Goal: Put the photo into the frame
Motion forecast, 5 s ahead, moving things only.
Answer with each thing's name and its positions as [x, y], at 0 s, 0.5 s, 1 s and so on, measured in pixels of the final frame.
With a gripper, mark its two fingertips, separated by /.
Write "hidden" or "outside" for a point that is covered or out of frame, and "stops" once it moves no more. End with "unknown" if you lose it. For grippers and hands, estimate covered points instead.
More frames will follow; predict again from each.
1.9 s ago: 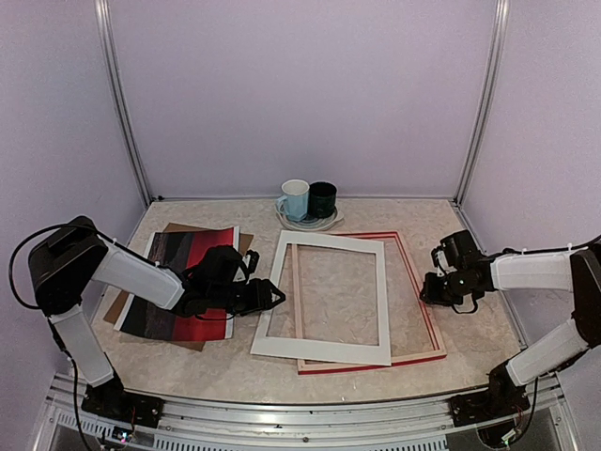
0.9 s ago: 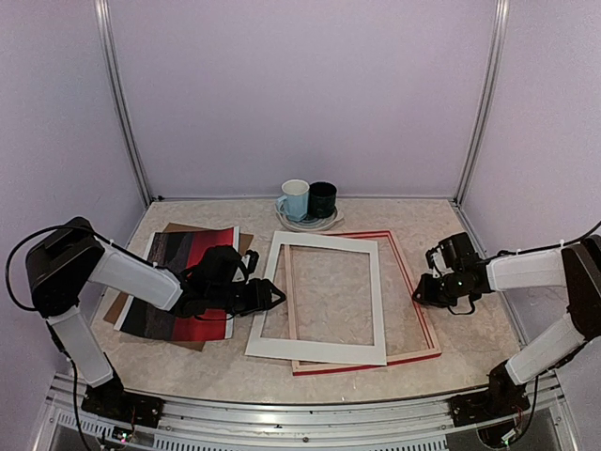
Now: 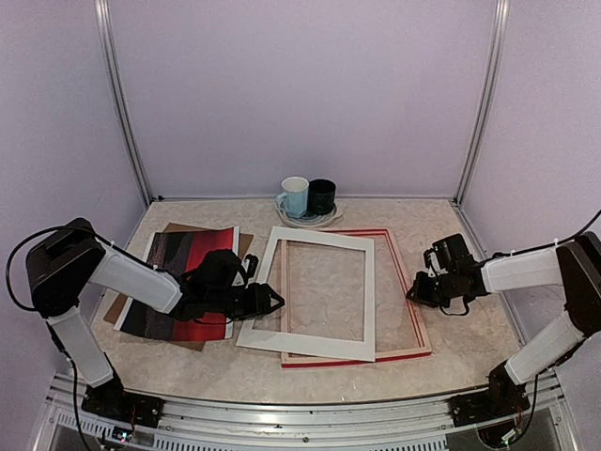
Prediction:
robot's left gripper: [267, 307]/[283, 302] [266, 305]/[283, 301] [266, 301]/[282, 296] [258, 290]/[275, 285] [248, 288]/[265, 282] [248, 292]/[265, 287] [251, 300]/[268, 295] stops
robot's right gripper: [410, 295]/[413, 296] [402, 288]/[406, 290] [406, 294]/[410, 296] [404, 290]/[420, 295] [385, 287]/[404, 295] [360, 317]/[379, 325] [355, 328]/[374, 337] [349, 324]/[367, 336] [349, 321]/[364, 334] [351, 315]/[363, 327] [350, 309]/[359, 321]

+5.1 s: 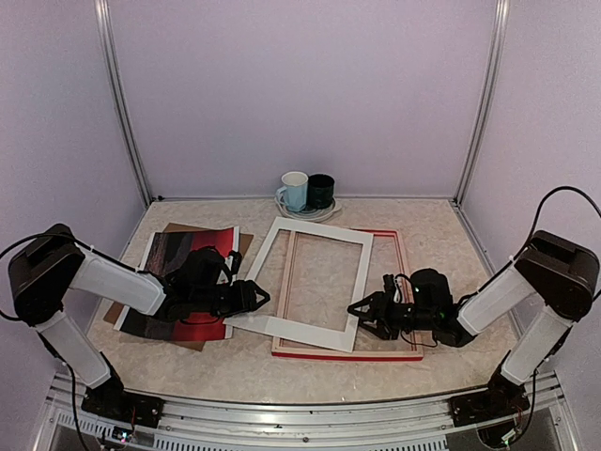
white mat board: [307, 282] [305, 281] [305, 280] [314, 277] [325, 276] [333, 282] [339, 286] [343, 287] [346, 287] stops
robot's right gripper: [349, 308]/[357, 320] [346, 304]/[352, 314] [351, 310]/[351, 310] [362, 299]/[362, 299] [379, 302]/[379, 302] [391, 304]/[391, 304] [397, 307]/[397, 307] [402, 307]/[402, 307] [405, 307]/[405, 307] stops

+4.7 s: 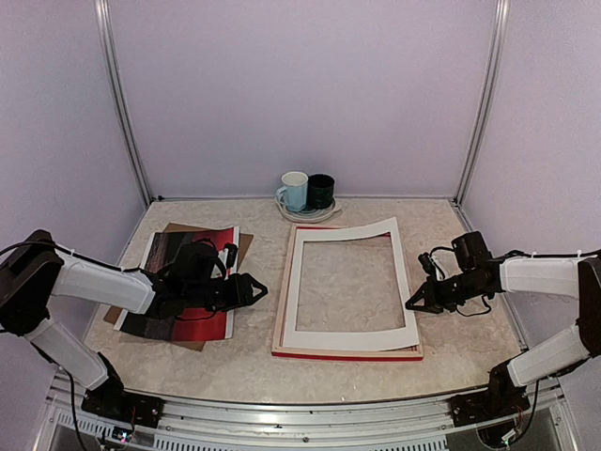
robot's left gripper: [250, 296]/[266, 291] [251, 297]/[267, 292] [252, 298]/[268, 293] [252, 299]/[269, 294] [253, 289]/[276, 283] [270, 269]/[293, 263] [269, 285]/[290, 280] [268, 297]/[288, 293] stops
robot's right gripper: [408, 305]/[408, 305] [405, 304]/[405, 304] [403, 302]/[411, 306] [411, 286]/[424, 289] [406, 280]/[418, 281] [389, 258]/[398, 259] [338, 225]/[344, 226] [332, 231]/[337, 231] [334, 235]/[338, 235] [334, 234]/[339, 234] [350, 204]/[356, 204]

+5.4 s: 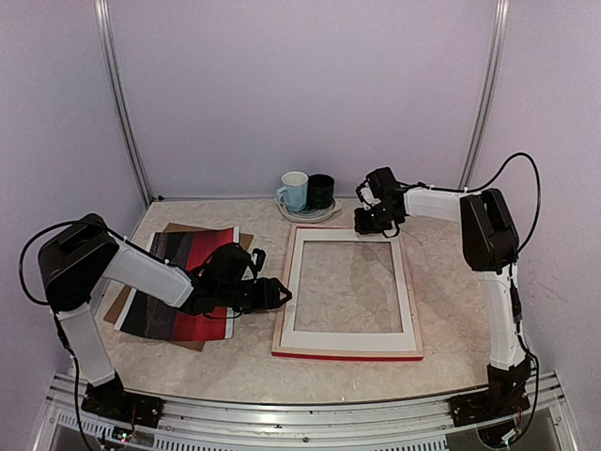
robot's left gripper: [271, 300]/[290, 296] [270, 300]/[290, 296] [268, 298]/[289, 293] [253, 277]/[278, 269] [237, 264]/[264, 253] [200, 271]/[226, 258] [201, 299]/[234, 296] [208, 317]/[244, 330] [213, 328]/[240, 343] [216, 328]/[238, 341] [217, 327]/[234, 337]
robot's right gripper: [358, 229]/[363, 228] [358, 236]/[363, 236] [366, 228]/[377, 227] [378, 249]/[404, 246] [379, 232]/[408, 232] [312, 240]/[334, 240] [290, 256]/[314, 256] [293, 259]/[318, 258] [302, 258]/[327, 258] stops

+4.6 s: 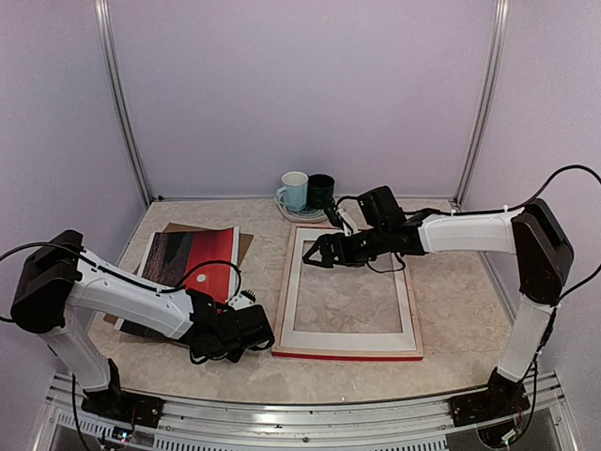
robot's left gripper: [216, 327]/[238, 341] [217, 327]/[233, 336] [221, 328]/[227, 332] [231, 321]/[235, 323] [251, 304]/[254, 305] [239, 301]/[262, 314] [230, 320]/[252, 337] [225, 320]/[247, 336] [223, 317]/[245, 333] [221, 319]/[241, 335] [220, 319]/[238, 334]
robot's right gripper: [305, 259]/[329, 260] [306, 260]/[330, 261] [306, 260]/[329, 261] [308, 258]/[331, 259] [322, 244]/[346, 245] [330, 244]/[354, 246] [330, 245]/[353, 246] [330, 246]/[353, 248] stops

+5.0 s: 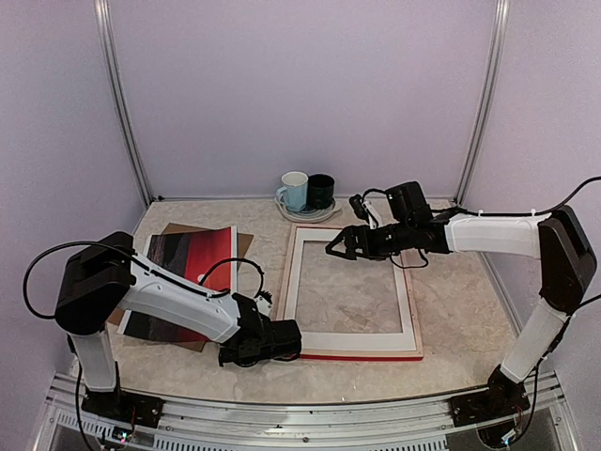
red and black photo print: [184, 286] [184, 286] [185, 286] [212, 282] [240, 279] [271, 272] [297, 262] [309, 260] [301, 274] [278, 287] [275, 287]
robot's left gripper: [220, 319]/[239, 335] [220, 322]/[229, 329] [226, 326]/[226, 326] [241, 307]/[242, 307] [262, 294]/[262, 295] [286, 284]/[286, 284] [319, 262]/[319, 262] [269, 250]/[269, 250] [244, 291]/[244, 291] [220, 285]/[220, 285] [212, 292]/[214, 292]
robot's right gripper: [328, 249]/[350, 251] [328, 249]/[350, 251] [328, 250]/[350, 252] [334, 244]/[357, 246] [349, 239]/[372, 242] [361, 235]/[384, 239] [372, 232]/[394, 237] [373, 232]/[395, 237] [360, 245]/[379, 253] [340, 260]/[357, 269] [329, 277]/[346, 287]

